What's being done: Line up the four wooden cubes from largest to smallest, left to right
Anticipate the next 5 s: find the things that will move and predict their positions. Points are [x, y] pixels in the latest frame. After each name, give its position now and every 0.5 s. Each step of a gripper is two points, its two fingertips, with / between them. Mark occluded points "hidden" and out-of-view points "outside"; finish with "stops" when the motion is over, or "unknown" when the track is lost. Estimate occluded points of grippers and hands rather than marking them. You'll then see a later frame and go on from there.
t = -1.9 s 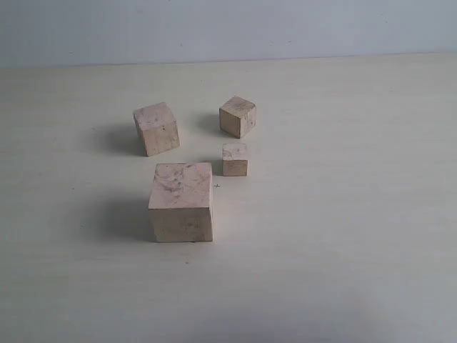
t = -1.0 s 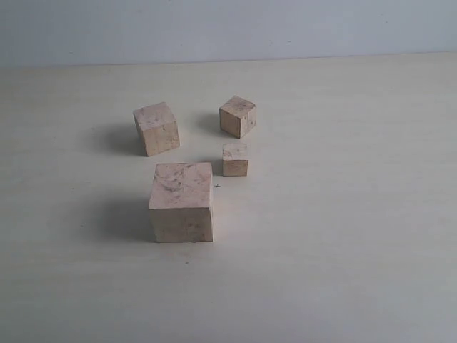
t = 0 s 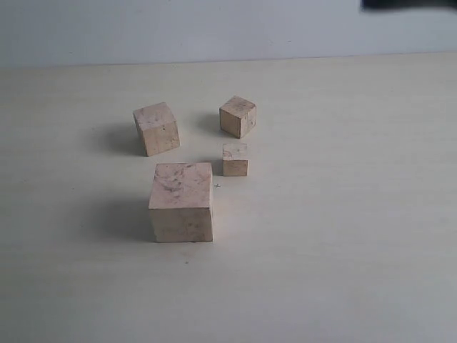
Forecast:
largest wooden cube: [181, 202] [181, 202] [181, 202] [181, 202] [177, 196] [165, 181] [153, 165] [133, 188] [145, 171] [153, 163] [154, 164]
robot's right gripper: [360, 3]/[361, 3] [292, 102]/[292, 102] [239, 104]/[247, 102] [182, 175]/[211, 117] [176, 207]/[197, 148] [169, 227]/[184, 169] [153, 191]/[160, 143] [122, 212]/[123, 162] [129, 192]/[135, 144] [145, 184]/[149, 138] [146, 185]/[149, 139]

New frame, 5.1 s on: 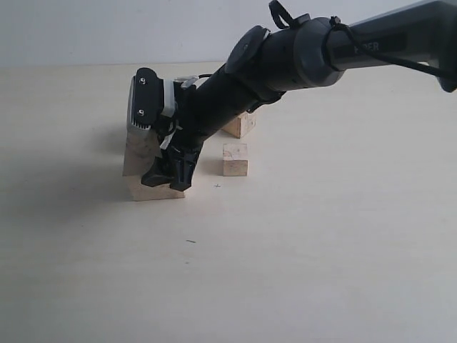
second-largest wooden cube: hidden [156, 129] [156, 129] [156, 129] [156, 129] [156, 129] [167, 77] [180, 46] [196, 98] [212, 149] [214, 155]
robot's right gripper: [146, 185]/[150, 138] [138, 181]/[150, 125] [107, 71]/[157, 34] [111, 81]/[159, 70] [129, 110]/[174, 97] [134, 131]/[175, 117] [128, 84]/[164, 71] [171, 31]/[200, 12] [207, 114]/[219, 95] [212, 159]/[206, 131] [205, 179]/[199, 153]

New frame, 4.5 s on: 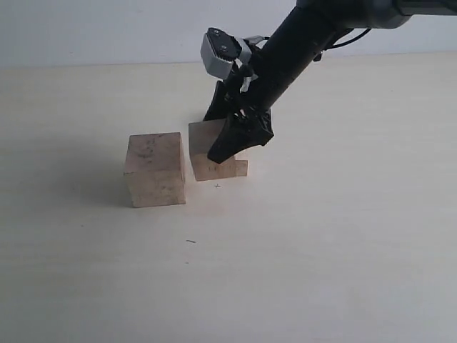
second-largest wooden cube: [212, 149] [214, 155] [217, 161] [211, 165] [208, 171] [206, 174] [206, 174] [199, 176] stops
smallest wooden cube: [235, 159] hidden hidden [239, 149] stops
robot's right gripper: [212, 159]/[206, 131] [205, 179]/[199, 153] [210, 178]/[204, 151] [195, 177]/[192, 148] [190, 182]/[190, 152] [199, 139]/[205, 112] [241, 167]/[244, 164] [222, 175]/[225, 173] [224, 176]/[227, 173] [219, 80]/[223, 77] [229, 107]/[233, 104]

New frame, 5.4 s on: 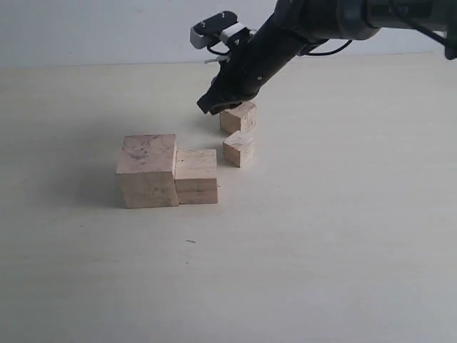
second-smallest wooden cube: [238, 116] [238, 116] [238, 116] [238, 116] [238, 116] [238, 116] [238, 117] [237, 102] [260, 111] [251, 149] [238, 170]
smallest wooden cube: [239, 149] [257, 157] [260, 158] [263, 159] [275, 139] [278, 134] [278, 134] [278, 134] [278, 134] [278, 134] hidden
robot's right gripper: [210, 108]/[213, 106] [231, 151]/[233, 150] [253, 127]/[253, 127] [241, 161]/[241, 161] [296, 128]/[296, 128] [221, 88]/[244, 71] [219, 114]/[248, 91] [226, 113]/[242, 98] [255, 101]/[259, 77] [248, 160]/[245, 132] [236, 183]/[232, 157]

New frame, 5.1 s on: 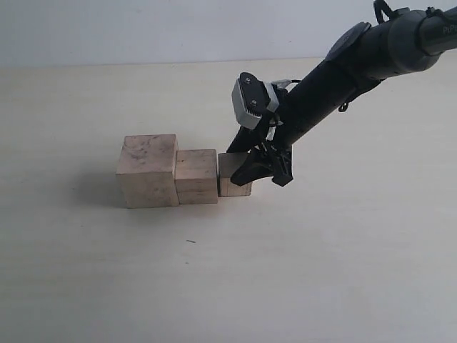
smallest wooden cube: hidden hidden hidden [278, 134] [278, 134] [278, 134] [278, 130] [278, 124] [275, 155] [268, 175] [262, 173]
robot's right gripper: [234, 183]/[230, 157] [233, 183]/[230, 156] [231, 184]/[228, 152] [232, 147]/[236, 115] [269, 129]/[289, 103] [271, 142]/[292, 117] [273, 151]/[290, 131] [284, 130]/[296, 112] [286, 170]/[285, 147] [279, 193]/[275, 170] [269, 186]/[266, 163]

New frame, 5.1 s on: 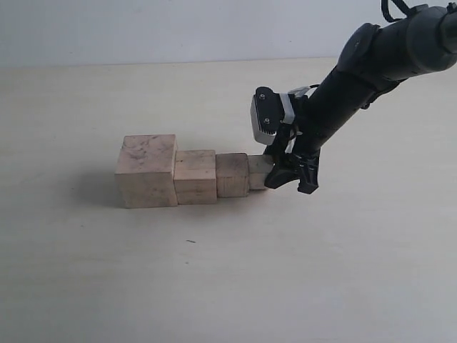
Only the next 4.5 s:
robot's right gripper: [268, 187]/[264, 164] [266, 188]/[263, 165] [264, 188]/[262, 161] [261, 186]/[263, 157] [257, 192]/[255, 162] [265, 166]/[268, 137] [290, 160]/[290, 160] [278, 172]/[278, 172] [276, 172]/[276, 171] [272, 170]/[272, 170]

